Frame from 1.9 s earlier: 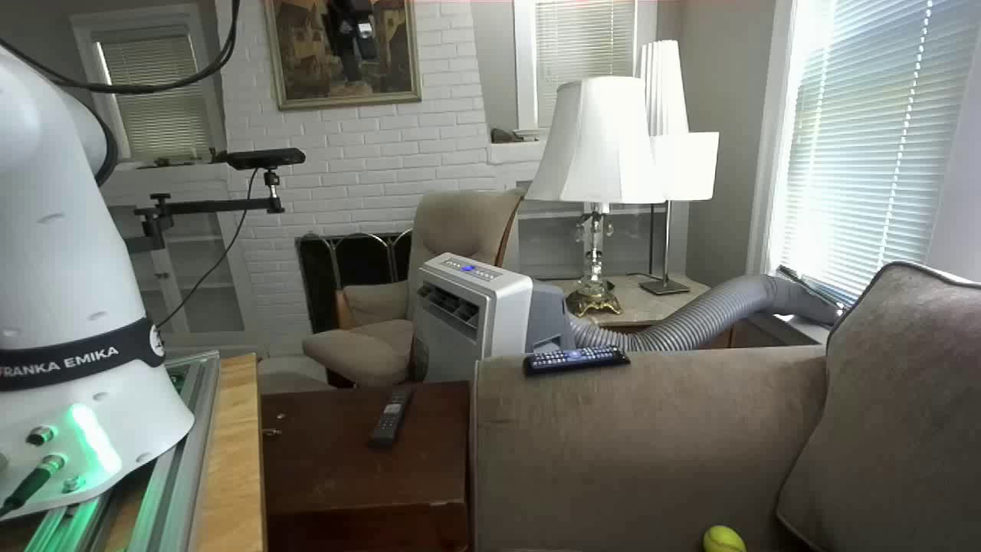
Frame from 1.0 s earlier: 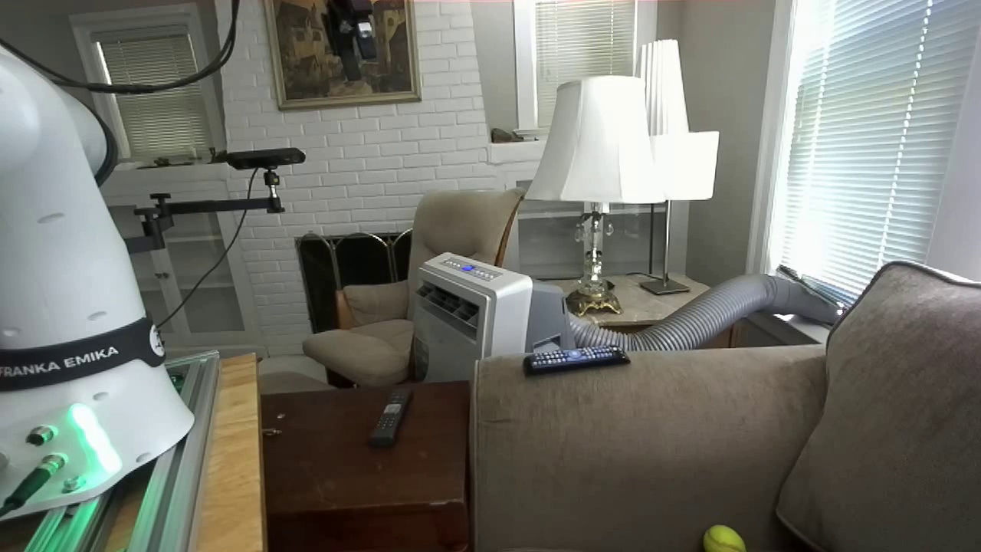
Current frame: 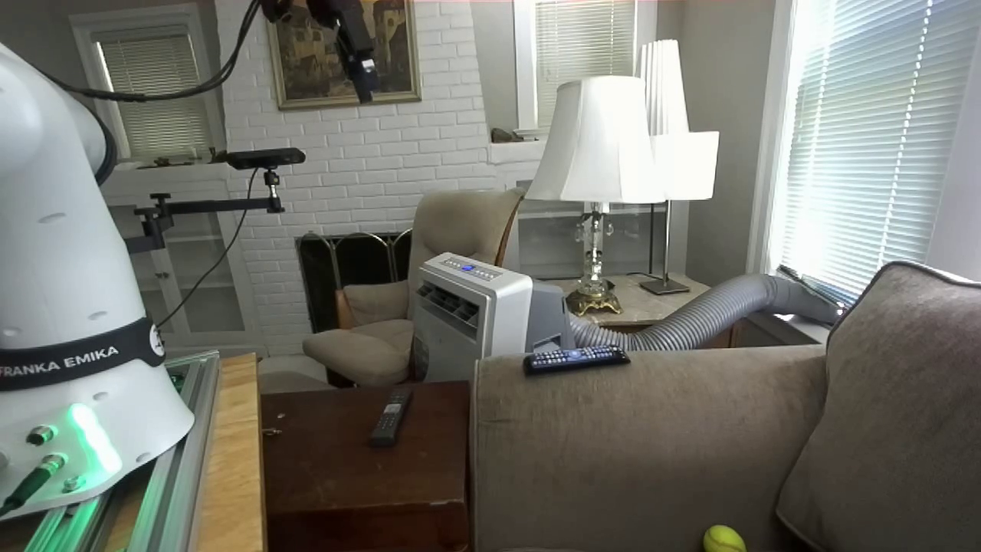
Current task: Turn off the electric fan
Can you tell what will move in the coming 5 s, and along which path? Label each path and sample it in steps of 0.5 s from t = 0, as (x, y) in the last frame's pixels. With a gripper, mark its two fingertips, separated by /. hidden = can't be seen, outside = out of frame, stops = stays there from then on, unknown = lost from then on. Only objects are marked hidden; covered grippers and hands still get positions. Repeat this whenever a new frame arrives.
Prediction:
gripper: (376, 91)/(369, 102) (398, 132)/(385, 135) (438, 148)/(418, 147) (443, 153)/(423, 151) (443, 154)/(422, 152) (444, 174)/(416, 172) (447, 197)/(419, 196) (449, 213)/(423, 212) (450, 220)/(425, 219) (451, 228)/(426, 227) (453, 245)/(429, 244)

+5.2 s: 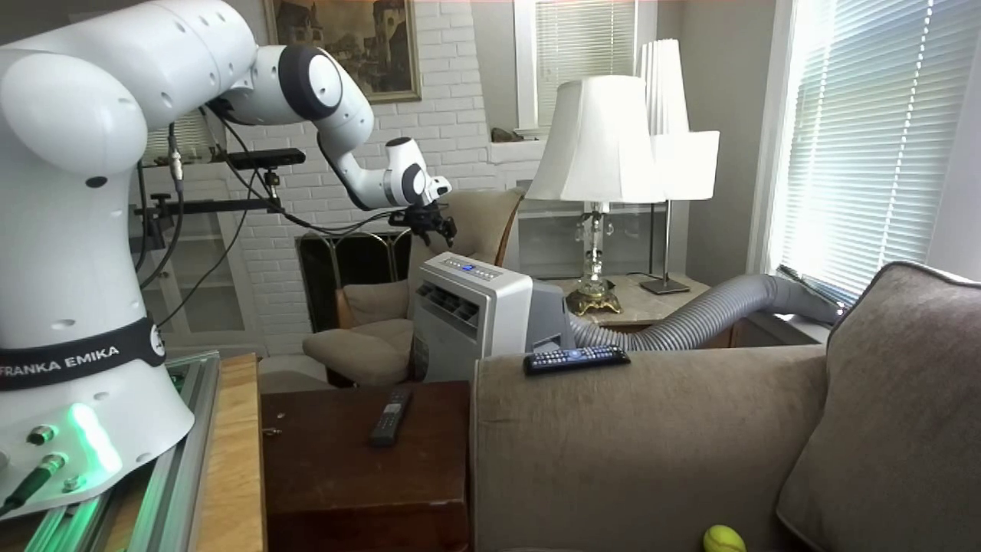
gripper: (450, 246)/(429, 245) (445, 247)/(437, 247) (446, 256)/(445, 256) (445, 256)/(445, 256) (446, 258)/(446, 258) (446, 259)/(446, 259) (444, 255)/(444, 255) (457, 197)/(456, 197) (479, 174)/(479, 174) (489, 150)/(484, 152) (495, 121)/(473, 128)

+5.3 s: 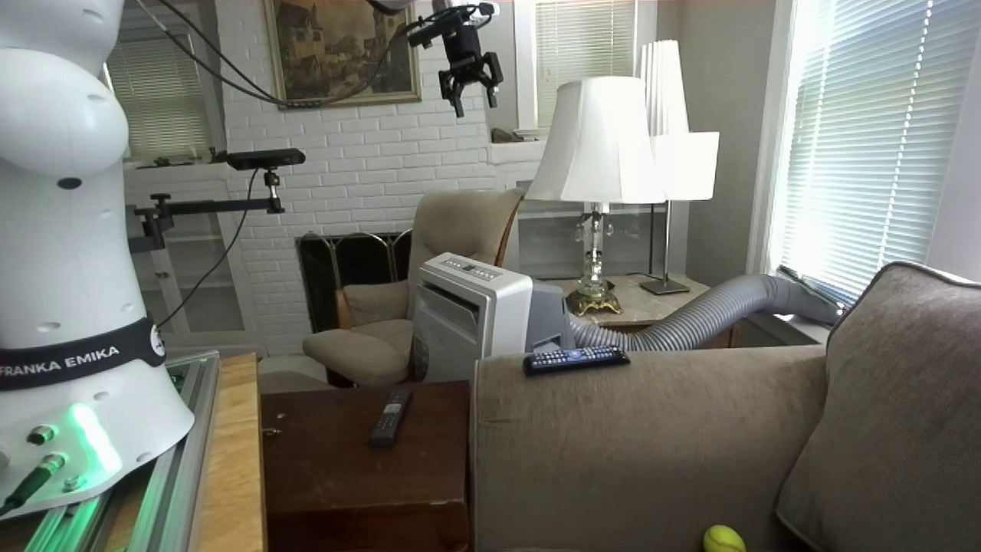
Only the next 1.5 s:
gripper: (492, 107)/(463, 116) (475, 101)/(444, 109) (448, 98)/(414, 105) (404, 108)/(375, 116)

